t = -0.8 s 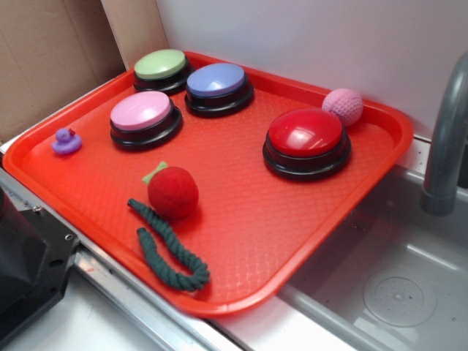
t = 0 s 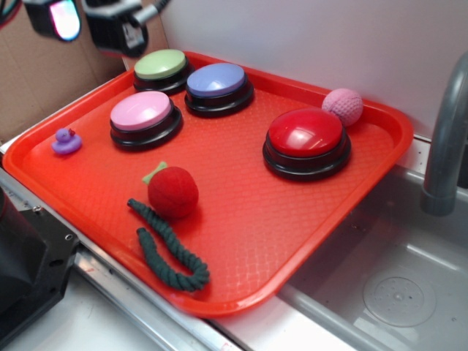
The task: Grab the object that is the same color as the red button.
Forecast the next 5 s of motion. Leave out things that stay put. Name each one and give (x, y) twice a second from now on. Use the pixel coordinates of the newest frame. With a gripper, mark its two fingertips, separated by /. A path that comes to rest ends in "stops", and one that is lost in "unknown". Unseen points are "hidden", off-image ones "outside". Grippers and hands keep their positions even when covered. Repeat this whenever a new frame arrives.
red plush tomato: (172, 191) (173, 192) (173, 192) (170, 193) (165, 195) (172, 195) (180, 196) (176, 145) (180, 81) (122, 62) (87, 51)
robot's right gripper: (74, 49)/(126, 61) (135, 155)/(198, 152) (167, 200)/(224, 193) (168, 199)/(224, 193) (126, 184)/(185, 177) (132, 185)/(190, 178) (166, 212)/(218, 211) (176, 166)/(215, 171) (186, 89)/(215, 103) (147, 65)/(169, 73) (88, 50)/(111, 53)

